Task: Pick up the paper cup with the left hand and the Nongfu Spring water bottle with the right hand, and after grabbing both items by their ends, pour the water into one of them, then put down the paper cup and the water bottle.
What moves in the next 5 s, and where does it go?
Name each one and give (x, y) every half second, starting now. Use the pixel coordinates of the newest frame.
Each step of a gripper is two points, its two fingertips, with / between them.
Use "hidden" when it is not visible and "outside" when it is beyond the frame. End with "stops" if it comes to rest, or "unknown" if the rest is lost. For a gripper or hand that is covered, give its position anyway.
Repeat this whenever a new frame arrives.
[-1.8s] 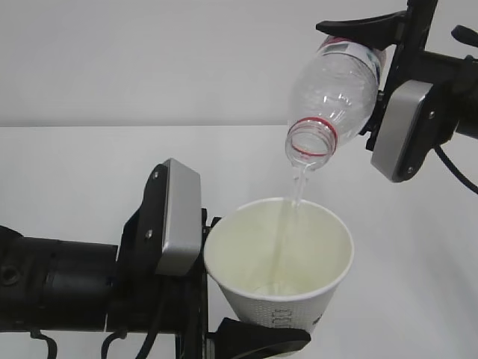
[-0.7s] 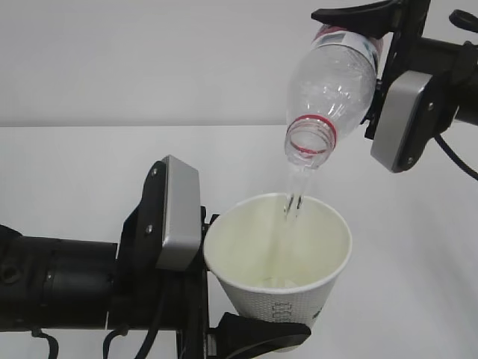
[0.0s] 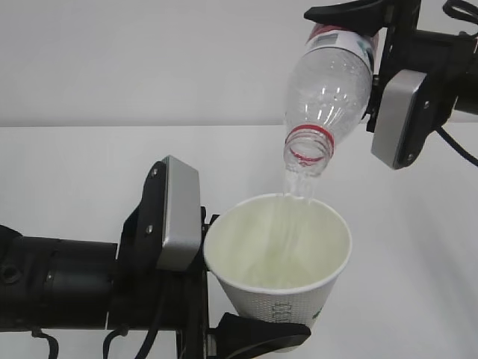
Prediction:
white paper cup: (278, 266) (278, 266) (278, 267) (279, 275) (279, 275) (278, 268) (277, 268) (276, 268) (276, 267) (276, 267) (274, 262)
robot's left gripper: (285, 264)/(301, 328) (285, 264)/(301, 328) (284, 265)/(300, 328) (285, 272)/(299, 338) (285, 271)/(299, 338) (284, 266)/(299, 330) (281, 266)/(296, 329) (281, 266)/(296, 329) (280, 264)/(296, 327) (280, 264)/(296, 327) (279, 260)/(296, 320)

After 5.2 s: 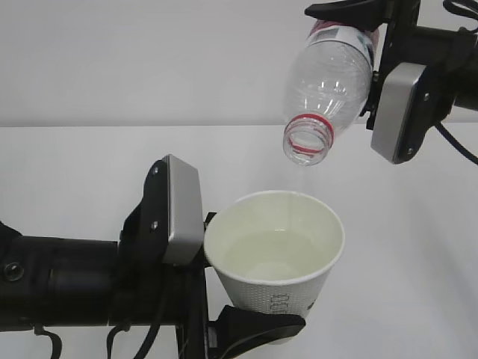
clear water bottle with red label: (330, 85) (331, 79) (332, 74) (333, 68) (334, 60) (335, 52) (339, 41) (342, 33) (344, 27) (347, 22) (350, 18)

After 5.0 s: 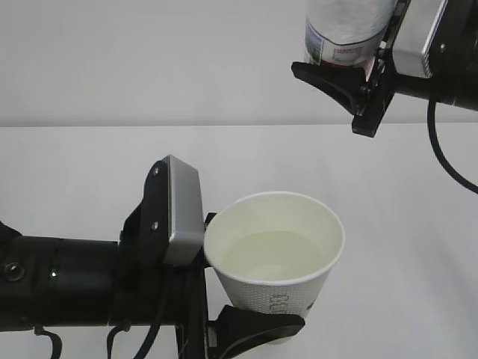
clear water bottle with red label: (350, 18) (351, 16) (352, 14) (353, 13) (359, 8) (366, 5) (373, 2) (382, 0) (391, 1) (404, 1) (415, 2)
robot's right gripper: (299, 72)/(319, 24) (299, 71)/(319, 26) (298, 70)/(320, 27) (300, 69)/(322, 27) (309, 60)/(335, 23) (315, 55)/(342, 21) (324, 46)/(354, 17) (337, 40)/(369, 17) (345, 44)/(379, 24) (355, 45)/(390, 29) (366, 47)/(402, 33)

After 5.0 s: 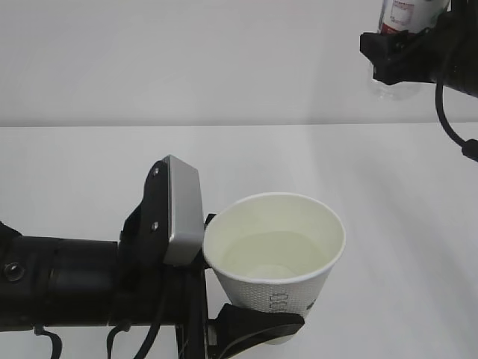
clear water bottle with red label: (415, 2) (424, 1) (435, 2) (444, 2) (451, 2) (446, 2) (443, 2) (432, 19) (428, 34) (433, 56) (437, 69)
robot's right gripper: (366, 47)/(402, 33) (376, 46)/(414, 33) (389, 48)/(428, 37) (401, 46)/(442, 37) (411, 46)/(452, 37) (408, 46)/(449, 37) (399, 46)/(440, 36) (391, 63)/(430, 54) (387, 69)/(425, 60) (391, 98)/(430, 89) (393, 108)/(432, 100)

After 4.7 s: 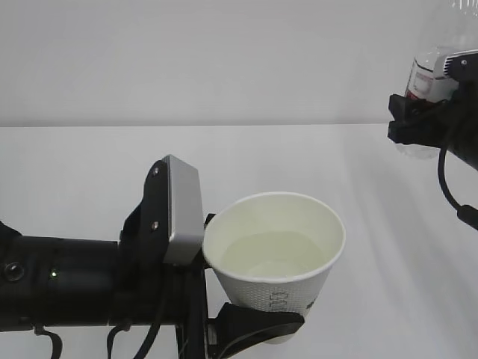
clear water bottle with red label: (435, 69) (437, 68) (438, 69) (436, 76) (430, 91) (424, 103) (423, 105) (420, 110) (415, 115) (405, 121) (399, 134)
robot's right gripper: (393, 107)/(431, 99) (394, 105)/(433, 97) (396, 104)/(434, 96) (395, 105)/(433, 98) (386, 126)/(423, 119) (382, 136)/(418, 129) (382, 136)/(418, 129) (381, 135)/(417, 129) (374, 139)/(409, 132) (368, 146)/(401, 140) (363, 162)/(395, 156)

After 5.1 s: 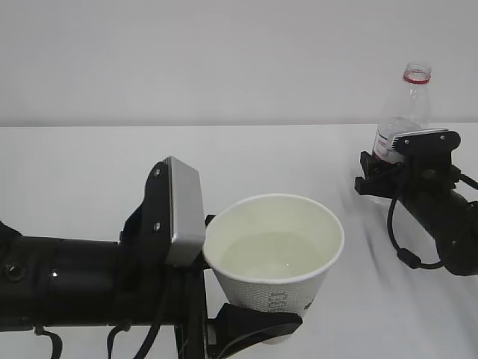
white paper cup: (273, 263) (273, 263) (273, 263) (273, 262) (273, 261) (273, 261) (273, 261) (274, 261) (274, 260) (269, 246) (257, 216)
robot's left gripper: (276, 260)/(293, 316) (276, 260)/(293, 316) (276, 260)/(293, 316) (276, 260)/(293, 315) (276, 259)/(293, 314) (276, 259)/(293, 314) (276, 259)/(293, 314) (278, 258)/(295, 314) (278, 258)/(295, 314) (280, 256)/(297, 312) (271, 223)/(294, 270)
robot's right gripper: (363, 162)/(395, 156) (360, 163)/(392, 157) (351, 166)/(390, 156) (359, 146)/(401, 137) (368, 133)/(411, 123) (379, 139)/(423, 128) (395, 144)/(440, 133) (418, 159)/(466, 147) (426, 176)/(475, 163) (427, 182)/(476, 170) (427, 182)/(475, 171)

